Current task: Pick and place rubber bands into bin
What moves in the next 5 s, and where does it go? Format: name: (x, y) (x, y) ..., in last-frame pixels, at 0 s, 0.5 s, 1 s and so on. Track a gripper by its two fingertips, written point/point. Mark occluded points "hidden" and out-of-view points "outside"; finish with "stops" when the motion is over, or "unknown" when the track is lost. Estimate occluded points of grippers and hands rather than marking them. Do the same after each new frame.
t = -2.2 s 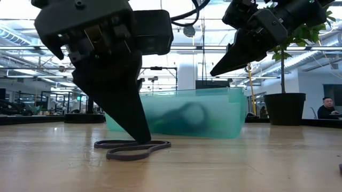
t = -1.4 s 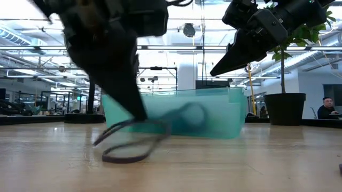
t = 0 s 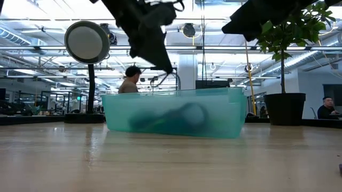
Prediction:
dark purple rubber band: (159, 92) (163, 121) (163, 123) hidden hidden hidden hidden hidden hidden hidden hidden
translucent teal bin: (174, 113) (174, 113) (174, 113) (174, 113) (174, 113) (174, 112) (174, 107) (185, 110) (191, 112) stops
robot's left gripper: (172, 72)/(172, 72) (164, 101)/(165, 101) (164, 102)/(165, 102) (162, 95)/(165, 94) (162, 65)/(168, 61) (163, 88)/(170, 87) (156, 101)/(162, 102) (152, 104)/(157, 105) (154, 89)/(160, 88) (155, 15)/outside outside
robot's right gripper: (232, 21)/(225, 31) (231, 23)/(225, 32) (231, 23)/(225, 32) (231, 23)/(225, 32) (222, 29)/(220, 35) (218, 32)/(218, 39) (218, 33)/(218, 39) (219, 34)/(219, 40) (219, 31)/(219, 38) (228, 23)/(223, 33) outside/(235, 1)

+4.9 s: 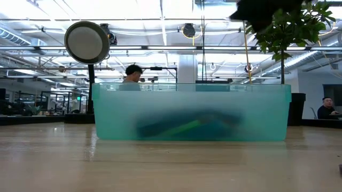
robot's left gripper: outside outside outside outside outside outside outside (62, 0)/outside (61, 6)/outside stops
robot's right gripper: (239, 7)/(233, 17) outside outside outside outside outside outside outside outside outside outside

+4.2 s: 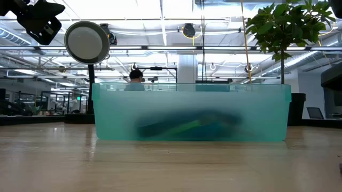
dark purple rubber band: (341, 169) hidden hidden hidden (177, 21) (195, 102) (214, 119) hidden hidden hidden hidden
robot's left gripper: (61, 6)/outside (61, 6)/outside (61, 7)/outside (61, 9)/outside (61, 9)/outside (61, 9)/outside (61, 9)/outside (62, 9)/outside (63, 8)/outside (83, 20)/outside (99, 33)/(91, 13)
robot's right gripper: outside outside outside outside (179, 8)/(179, 8) (202, 92)/(202, 92) (211, 107)/(211, 108) (206, 74)/(206, 81) (203, 5)/(200, 15) (197, 49)/(199, 52) (200, 100)/(203, 100)

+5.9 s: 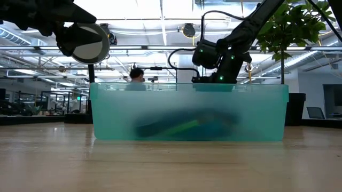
wide black rubber band: hidden hidden (199, 10) (202, 8) (198, 30) (187, 67) (176, 105) (174, 113) stops
robot's right gripper: (207, 118)/(209, 118) (205, 112)/(205, 112) (188, 34)/(188, 34) outside (187, 13)/(187, 13) (183, 82)/(183, 82) (183, 95)/(183, 96) (181, 31)/(179, 36) (184, 17)/(185, 19) (175, 63)/(178, 63) (185, 103)/(187, 102)

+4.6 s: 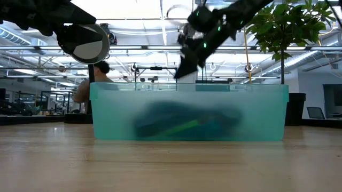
orange rubber band: hidden hidden hidden hidden hidden hidden hidden hidden (179, 36) (182, 39) (195, 69)
robot's left gripper: (103, 37)/(96, 20) (103, 37)/(96, 20) (104, 36)/(96, 21) (107, 39)/(101, 25) (108, 44)/(103, 31) (107, 47)/(102, 34) stops
robot's right gripper: (177, 75)/(179, 75) (186, 106)/(188, 105) (190, 110)/(192, 109) (188, 108)/(190, 107) (191, 121)/(192, 120) (189, 121)/(189, 120) (195, 124)/(195, 124) (193, 115)/(193, 115) (180, 52)/(180, 52) (184, 26)/(184, 26) (210, 84)/(210, 84)

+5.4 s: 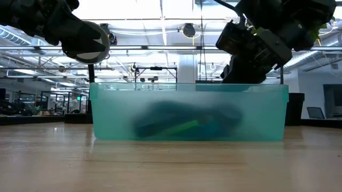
robot's left gripper: (107, 48)/(101, 36) (107, 48)/(102, 36) (106, 48)/(101, 36) (107, 47)/(102, 34) (107, 47)/(103, 34) (115, 46)/(115, 36) (127, 63)/(127, 62) (142, 94)/(141, 98) (133, 107)/(134, 112) (126, 119)/(126, 125) (126, 122)/(126, 125)
robot's right gripper: (215, 96)/(215, 96) (209, 107)/(209, 107) (202, 109)/(201, 109) (197, 81)/(194, 85) (190, 26)/(189, 35) (182, 19)/(183, 27) (182, 21)/(183, 29) (182, 22)/(184, 30) (183, 25)/(184, 32) (184, 29)/(186, 36) (184, 29)/(186, 36)

